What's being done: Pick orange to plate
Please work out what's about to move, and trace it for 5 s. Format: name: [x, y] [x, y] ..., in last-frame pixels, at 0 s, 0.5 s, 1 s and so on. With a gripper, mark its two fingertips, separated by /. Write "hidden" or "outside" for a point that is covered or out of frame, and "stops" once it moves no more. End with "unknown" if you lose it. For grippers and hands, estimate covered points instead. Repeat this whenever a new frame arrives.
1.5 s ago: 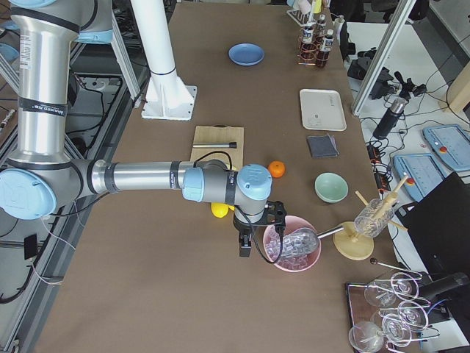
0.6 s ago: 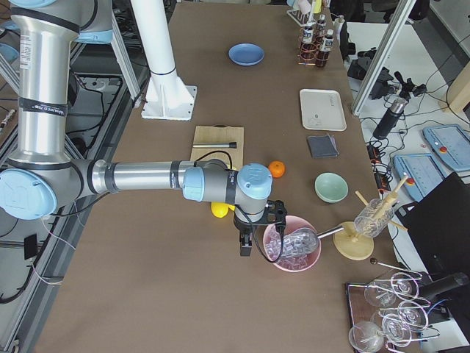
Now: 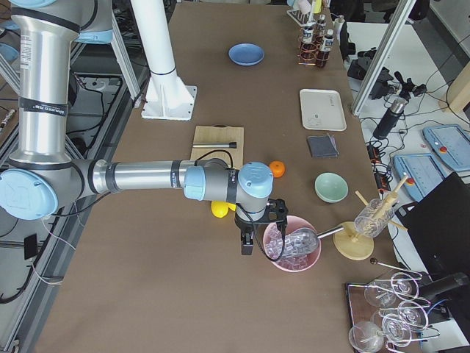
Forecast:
blue plate: [246, 54] [246, 54] [246, 54] [246, 54] [246, 54] [246, 54] [246, 53] [246, 52] [246, 51] [249, 57] [258, 73]
robot's left gripper: outside outside outside outside [277, 5]/[274, 7] [269, 28]/[266, 32] [251, 41]/[248, 46] [245, 46]/[243, 49] [245, 47]/[244, 47] [255, 41]/[255, 42] [267, 56]/[267, 56]
robot's right gripper: [244, 224]/[245, 250] [246, 224]/[248, 249] [251, 216]/[253, 242] [272, 198]/[279, 222] [284, 171]/[291, 193] [280, 162]/[285, 181] [277, 154]/[281, 173] stops

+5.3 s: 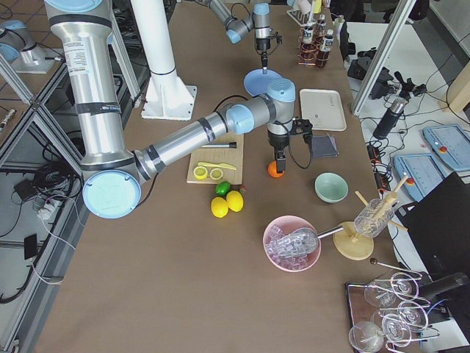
orange: [276, 169] [276, 169] [276, 169] [276, 169] [276, 169] [276, 169] [276, 169] [276, 169] [277, 165] [275, 140] [271, 111]
blue plate: [263, 83] [258, 100] [258, 102] stops
robot's left gripper: [265, 73]/[265, 73] [258, 89]/[259, 89] [259, 89]/[259, 90] [273, 52]/[272, 57] [277, 18]/[274, 25] [268, 6]/[265, 10] [267, 5]/[264, 9] stops
robot's right gripper: [277, 154]/[280, 172] [277, 154]/[279, 173] [277, 154]/[280, 172] [277, 155]/[280, 173] [277, 159]/[280, 177] [282, 158]/[283, 175] [282, 158]/[282, 174] [278, 162]/[279, 178] [277, 163]/[277, 177] [279, 138]/[277, 149] [273, 107]/[269, 116]

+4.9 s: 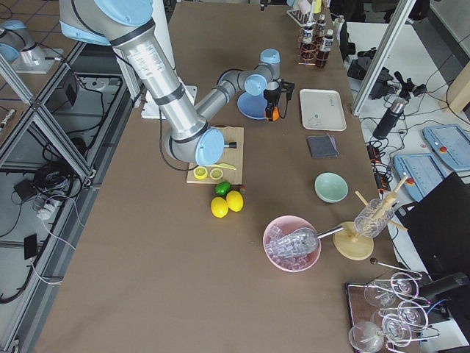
orange: [272, 113] [264, 105] [260, 100] [263, 101] stops
robot's right gripper: [274, 112]/[271, 122] [265, 99]/[261, 106] [261, 100]/[257, 108] [268, 94]/[263, 105] [277, 98]/[273, 111] [295, 134]/[297, 149] [288, 193]/[297, 214] [259, 239]/[265, 265] [257, 237]/[259, 265] [251, 235]/[251, 262] [250, 234]/[249, 261]

